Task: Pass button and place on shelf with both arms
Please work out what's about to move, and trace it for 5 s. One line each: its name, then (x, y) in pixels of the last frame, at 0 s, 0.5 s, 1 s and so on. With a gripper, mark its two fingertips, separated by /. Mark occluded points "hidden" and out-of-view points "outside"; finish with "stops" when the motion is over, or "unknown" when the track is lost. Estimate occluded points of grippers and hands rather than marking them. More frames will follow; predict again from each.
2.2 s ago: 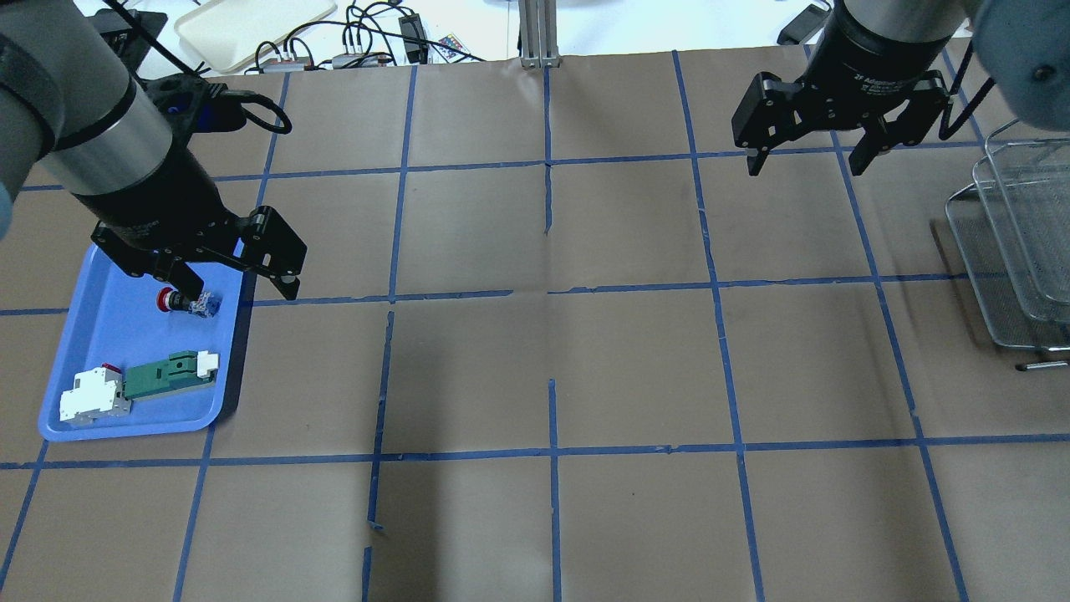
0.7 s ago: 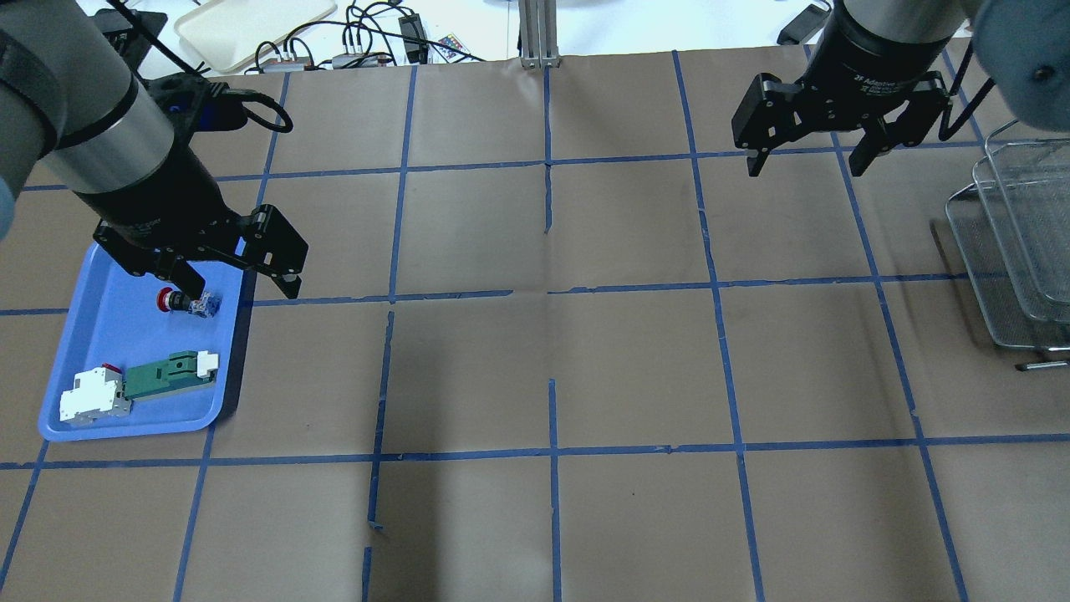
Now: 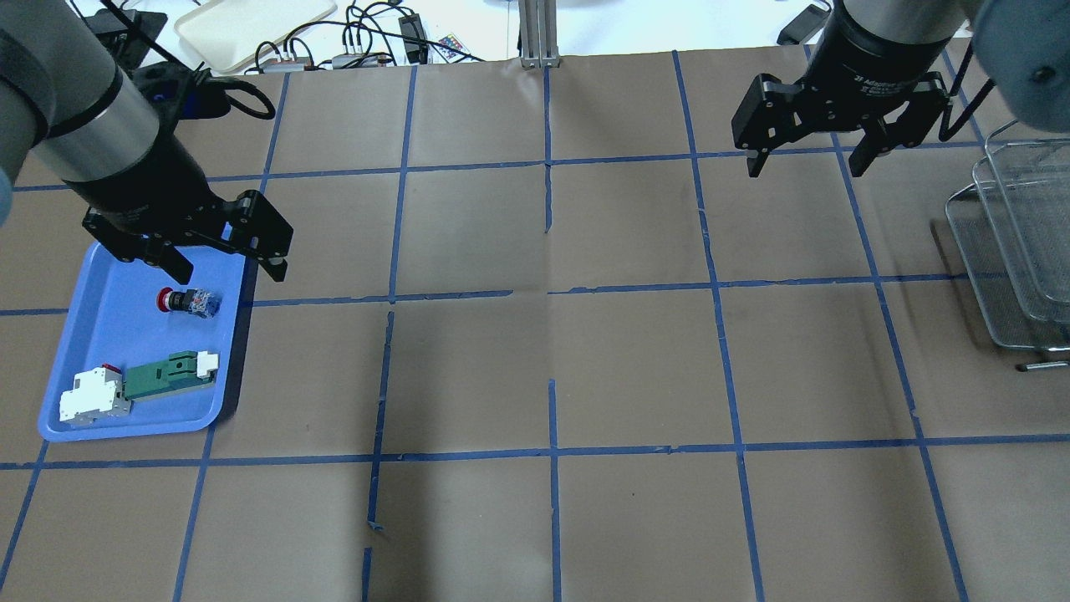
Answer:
red push button switch: (187, 301) (187, 301) (187, 301) (187, 301) (187, 301) (187, 301) (187, 301) (187, 301) (186, 301) (179, 300) (206, 267)
robot's left gripper: (194, 279)/(281, 276) (107, 251)/(192, 227) (7, 273)/(78, 220) outside/(52, 249) (72, 301)/(103, 244) (126, 306)/(147, 253) (148, 314)/(164, 262) (154, 324)/(171, 273) (158, 324)/(173, 280) (162, 313)/(169, 290) (172, 283)/(180, 260)

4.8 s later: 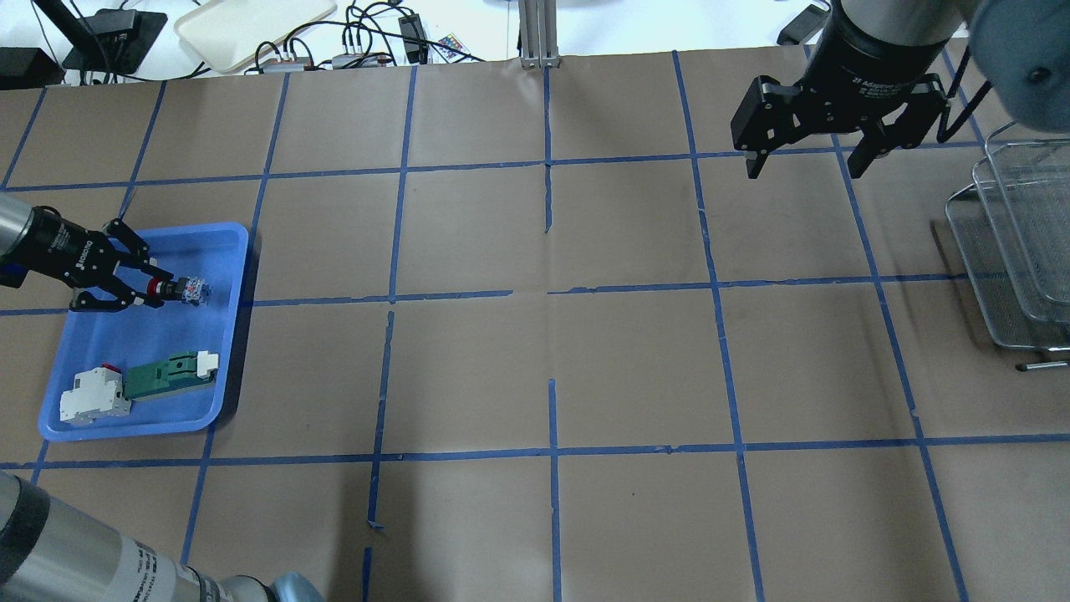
red push button switch: (176, 291) (259, 224) (349, 193) (555, 187) (621, 192) (654, 196) (665, 196) (675, 196) stops
robot's left gripper: (160, 303)/(168, 280) (235, 239)/(241, 214) (401, 203)/(403, 178) (533, 207)/(530, 180) (599, 219)/(592, 191) (633, 220)/(625, 192) (641, 219)/(632, 190) (649, 223)/(640, 193) stops
robot's right gripper: (750, 169)/(841, 169) (750, 170)/(840, 167) (761, 175)/(845, 157) (794, 184)/(856, 144) (774, 208)/(794, 146) (755, 214)/(741, 142) (705, 204)/(687, 131) (696, 208)/(679, 138) (702, 225)/(683, 157) (696, 227)/(679, 169) (695, 214)/(686, 183)

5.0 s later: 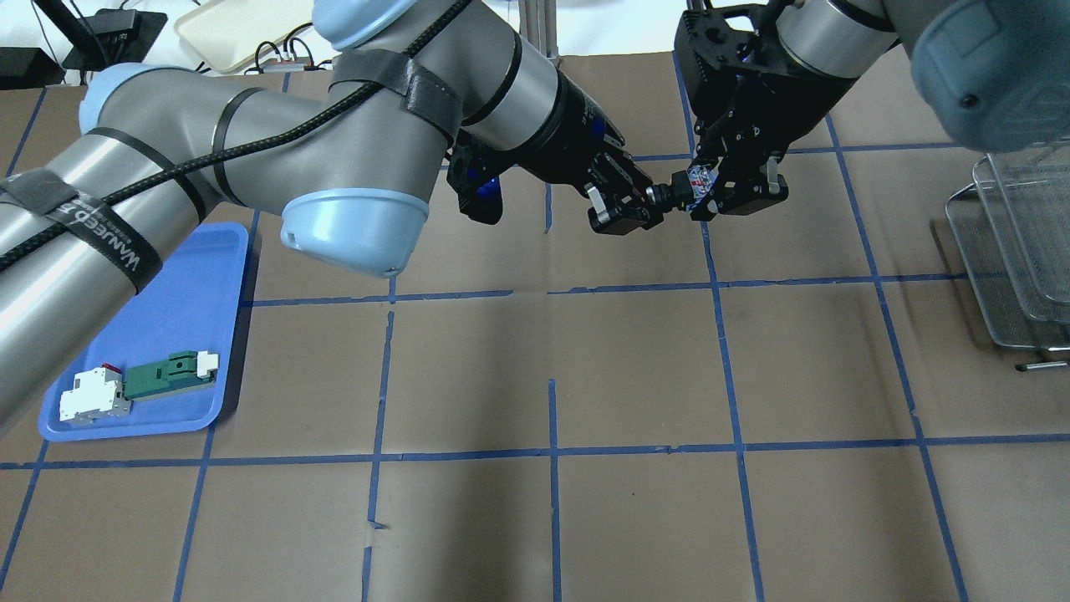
red push button switch: (682, 192) (682, 191) (685, 190) (723, 176) (911, 162) (1055, 184) hidden (1067, 226) stops
robot's left gripper: (652, 220)/(643, 190) (652, 221)/(642, 190) (654, 224)/(639, 182) (597, 213)/(579, 145) (412, 203)/(427, 134) (285, 224)/(347, 174) (224, 215)/(308, 190) (220, 213)/(306, 196) (216, 223)/(303, 211) (201, 240)/(291, 237) (193, 252)/(282, 252)
robot's right gripper: (694, 214)/(685, 183) (699, 212)/(691, 181) (700, 211)/(691, 180) (739, 197)/(730, 167) (914, 178)/(906, 148) outside/(1060, 168) outside outside outside (965, 177)/(970, 108) (811, 181)/(847, 114)

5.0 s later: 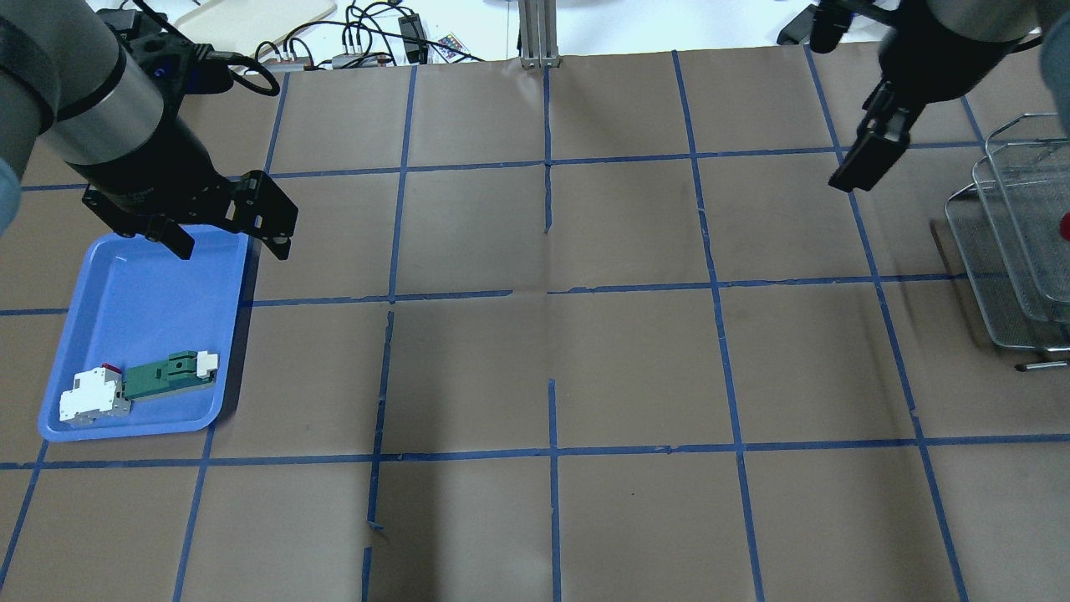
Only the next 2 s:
robot's right gripper: (819, 181)/(852, 113) (767, 172)/(830, 119) (728, 166)/(809, 148) (743, 204)/(829, 194) (749, 199)/(836, 191)

